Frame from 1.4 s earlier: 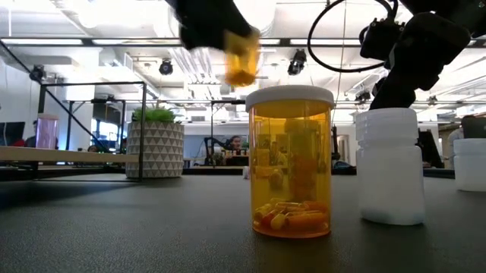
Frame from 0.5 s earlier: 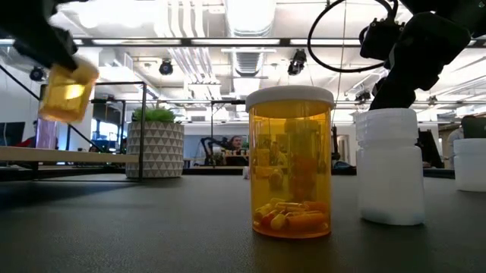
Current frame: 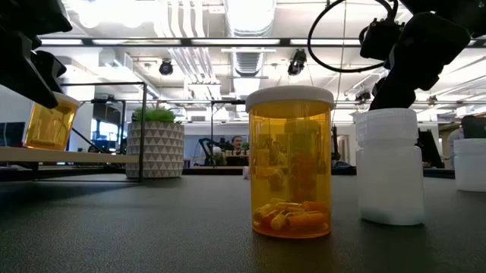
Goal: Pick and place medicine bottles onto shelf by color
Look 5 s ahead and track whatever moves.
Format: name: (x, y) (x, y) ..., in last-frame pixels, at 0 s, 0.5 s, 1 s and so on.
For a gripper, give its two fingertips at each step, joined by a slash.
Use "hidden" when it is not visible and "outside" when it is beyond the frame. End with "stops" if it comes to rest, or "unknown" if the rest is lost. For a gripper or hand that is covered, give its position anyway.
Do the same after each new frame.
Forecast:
amber pill bottle with white cap: (52, 121) (40, 121) (28, 120) (22, 118) (21, 118) (21, 118) (21, 118) (21, 118) (19, 118) (9, 120) (0, 122)
left gripper: (55, 108)/(65, 94) (40, 103)/(56, 93) (26, 98)/(47, 93) (15, 94)/(43, 95) (26, 86)/(44, 92) (28, 87)/(49, 87) (15, 96)/(53, 96) (13, 106)/(60, 110) (10, 111)/(48, 115) (5, 113)/(28, 117) (0, 114)/(11, 120)

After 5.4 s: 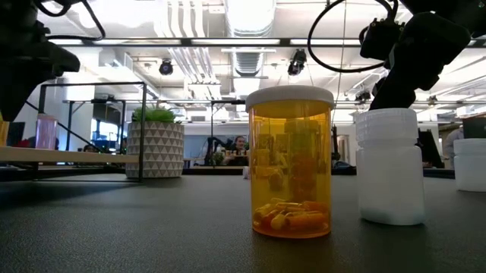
left gripper: (0, 116)/(9, 123) (0, 109)/(14, 115) (0, 103)/(18, 106) (4, 85)/(32, 84) (68, 56)/(99, 44) (170, 47)/(200, 17) (272, 52)/(302, 5) (314, 35)/(334, 0) (312, 77)/(327, 57) (304, 90)/(328, 77) (295, 92)/(330, 80)

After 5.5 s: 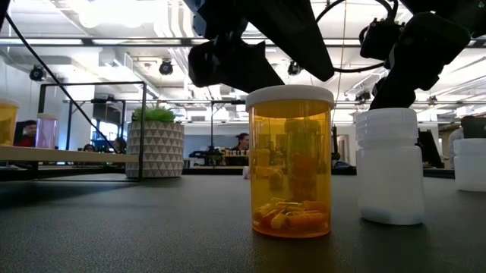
slim clear bottle with red pills: (303, 160) (303, 160) (303, 160) (301, 160) (296, 159) (288, 142) (230, 97) (92, 75) (0, 89) hidden hidden
left gripper: (289, 92)/(330, 80) (282, 110)/(334, 94) (277, 128)/(333, 109) (273, 139)/(319, 123) (274, 144)/(307, 132) (274, 126)/(300, 120) (220, 85)/(243, 78) (90, 61)/(101, 54) (0, 72)/(6, 61) outside outside

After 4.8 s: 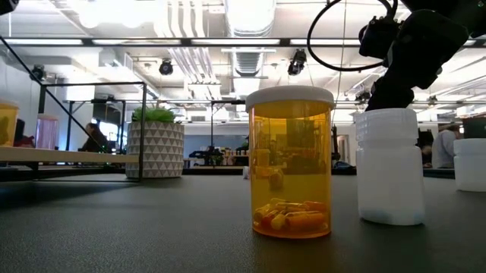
left gripper: outside outside outside outside outside (51, 21)/(57, 0) outside (228, 0)/(239, 0) (251, 9)/(262, 0) (254, 8)/(266, 0) (257, 7)/(267, 0)
right gripper: (362, 124)/(371, 121) (362, 124)/(371, 121) (362, 124)/(371, 121) (362, 124)/(371, 121) (362, 124)/(371, 121) (361, 124)/(369, 119) (357, 121)/(363, 115) (352, 119)/(358, 105) (334, 99)/(325, 66) (384, 108)/(373, 75) (459, 99)/(453, 99)

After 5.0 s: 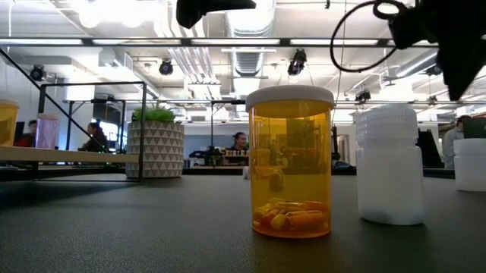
white medicine bottle: (472, 165) (472, 165) (472, 165) (434, 164) (371, 164) (308, 164) (274, 165) (267, 165) stops
left gripper: (257, 7)/(267, 0) (257, 7)/(267, 0) (257, 7)/(267, 0) outside outside outside outside outside (221, 13)/(237, 12) (242, 77)/(262, 71) (260, 130)/(282, 121)
right gripper: (459, 99)/(453, 99) (466, 122)/(458, 123) (474, 145)/(463, 147) (440, 154)/(426, 156) (379, 154)/(361, 155) (318, 153)/(297, 155) (290, 153)/(263, 154) (296, 131)/(261, 130) (303, 51)/(320, 63) (347, 64)/(353, 79) (381, 75)/(381, 93)

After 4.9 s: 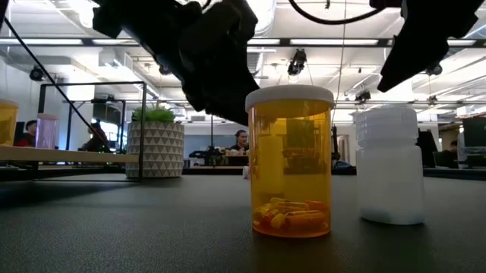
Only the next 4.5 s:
white medicine bottle: (268, 165) (268, 165) (268, 165) (254, 126) (244, 97) hidden hidden hidden hidden hidden
left gripper: (260, 128)/(283, 118) (260, 140)/(280, 133) (260, 151)/(277, 148) (243, 114)/(261, 105) (230, 84)/(249, 71) outside outside outside outside outside
right gripper: (381, 74)/(380, 92) (382, 79)/(381, 96) (382, 84)/(382, 100) (382, 85)/(382, 101) (382, 85)/(382, 101) (381, 84)/(382, 101) stops

